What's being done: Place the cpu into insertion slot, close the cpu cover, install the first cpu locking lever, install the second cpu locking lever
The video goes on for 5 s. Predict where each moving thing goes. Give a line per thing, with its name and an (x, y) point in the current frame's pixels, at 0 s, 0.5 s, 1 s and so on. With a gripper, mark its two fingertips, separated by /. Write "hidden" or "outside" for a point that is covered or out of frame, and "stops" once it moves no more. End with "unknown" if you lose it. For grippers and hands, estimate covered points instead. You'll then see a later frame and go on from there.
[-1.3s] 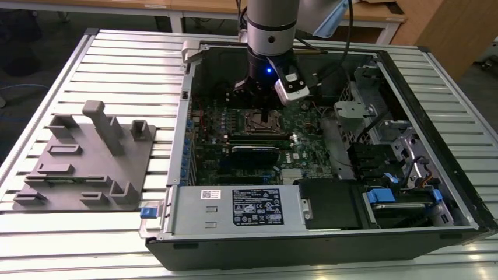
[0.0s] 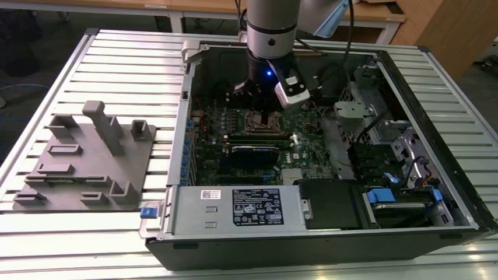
gripper: (264, 126)/(264, 126) (262, 127)/(262, 127) (261, 128)/(260, 128) (258, 129)/(258, 129) (256, 129)/(256, 129) stops

